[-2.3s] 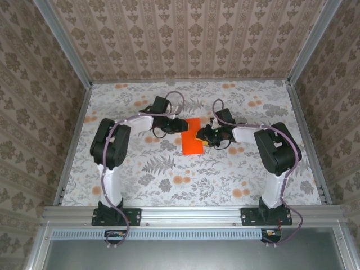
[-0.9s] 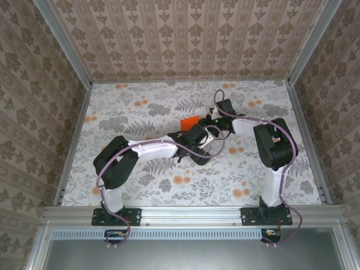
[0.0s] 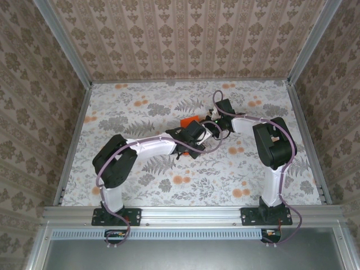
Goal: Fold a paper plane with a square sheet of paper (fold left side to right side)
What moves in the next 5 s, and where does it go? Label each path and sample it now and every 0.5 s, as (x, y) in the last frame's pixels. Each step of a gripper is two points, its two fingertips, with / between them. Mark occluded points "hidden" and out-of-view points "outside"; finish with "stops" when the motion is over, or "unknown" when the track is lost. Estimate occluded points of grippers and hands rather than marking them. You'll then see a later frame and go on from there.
robot's left gripper: (198, 147)/(198, 148) (196, 146)/(196, 146) (192, 144)/(192, 144) (191, 143)/(191, 143) (190, 143)/(191, 143) (187, 142)/(188, 142) (187, 140)/(187, 140) (185, 138)/(186, 138) (183, 139)/(184, 139) stops
robot's right gripper: (196, 130)/(199, 132) (199, 124)/(204, 128) (206, 144)/(207, 144) (199, 151)/(199, 151) stops

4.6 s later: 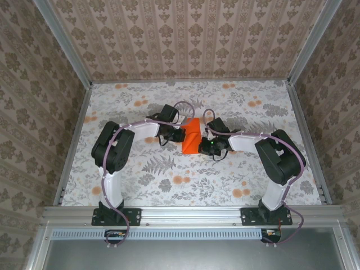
robot's right gripper: (200, 152)/(200, 152) (200, 152)/(200, 152) (200, 152)/(200, 152) (200, 152)/(200, 152) (200, 152)/(200, 152) (200, 152)/(200, 152) (194, 139)/(194, 139) (189, 135)/(189, 135) (190, 138)/(190, 138) (192, 140)/(192, 140) (193, 140)/(193, 140)

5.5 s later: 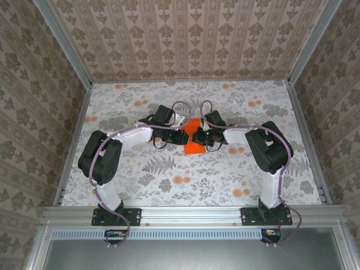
robot's left gripper: (187, 141)/(188, 141) (191, 150)/(193, 150) (189, 153)/(190, 153) (189, 154)/(189, 154) (185, 153)/(186, 153) (186, 151)/(188, 151) stops
robot's right gripper: (193, 140)/(193, 140) (193, 140)/(193, 140) (193, 140)/(193, 140) (193, 141)/(193, 141) (193, 141)/(193, 141) (193, 141)/(193, 141) (193, 140)/(193, 140) (190, 145)/(190, 145) (190, 146)/(190, 146) (193, 144)/(193, 144) (201, 138)/(201, 138)

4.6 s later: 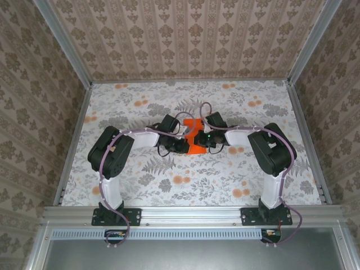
robot's left gripper: (187, 151)/(188, 151) (188, 151)/(188, 151) (188, 151)/(188, 151) (188, 151)/(188, 151) (191, 148)/(191, 148) (193, 148)/(193, 148) (187, 152)/(187, 152) (179, 149)/(182, 149) (182, 139)/(189, 139) (186, 139)/(188, 139) (185, 137)/(186, 137)
robot's right gripper: (195, 143)/(195, 143) (202, 137)/(202, 137) (206, 132)/(206, 132) (198, 139)/(198, 139) (198, 139)/(198, 139) (198, 139)/(198, 139) (198, 140)/(198, 140) (199, 138)/(200, 138) (206, 141)/(214, 144) (206, 143)/(215, 147) (198, 141)/(206, 145)

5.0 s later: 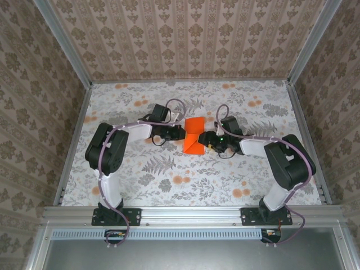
orange folded paper: (194, 136) (194, 136) (195, 123) (195, 106) (182, 102) (183, 101) (181, 107) (175, 121) (173, 133) (178, 142) (185, 144)
robot's left gripper: (185, 137)/(186, 137) (184, 137)/(185, 137) (171, 131)/(179, 129) (166, 116)/(174, 115) (175, 111)/(180, 112) (176, 110)/(178, 110) (175, 114)/(175, 114) (169, 128)/(169, 128) (170, 135)/(170, 135) (180, 146)/(180, 146) (190, 146)/(193, 147)
robot's right gripper: (198, 141)/(206, 146) (190, 136)/(195, 139) (193, 133)/(193, 133) (195, 110)/(195, 110) (185, 107)/(185, 107) (184, 107)/(185, 107) (193, 107)/(197, 107) (232, 110)/(245, 113) (244, 122)/(266, 128) (246, 125)/(267, 131) (242, 128)/(263, 134)

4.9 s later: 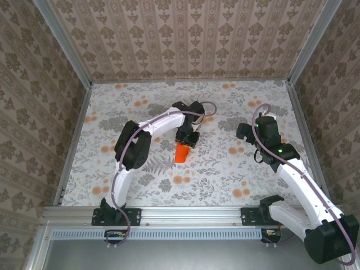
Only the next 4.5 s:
orange folded paper: (184, 145) (187, 142) (187, 142) (187, 142) (187, 142) (190, 142) stops
robot's left gripper: (189, 147)/(191, 148) (189, 143)/(196, 142) (173, 139)/(180, 137) (173, 149)/(180, 147) (178, 150)/(181, 148) (181, 150)/(181, 150) stops
robot's right gripper: (243, 127)/(264, 133) (232, 132)/(251, 137) (209, 133)/(222, 135) (191, 129)/(201, 131) (193, 132)/(204, 134) (192, 145)/(205, 142) (184, 166)/(197, 155) (180, 165)/(191, 151) (179, 163)/(188, 153) (182, 158)/(185, 155)

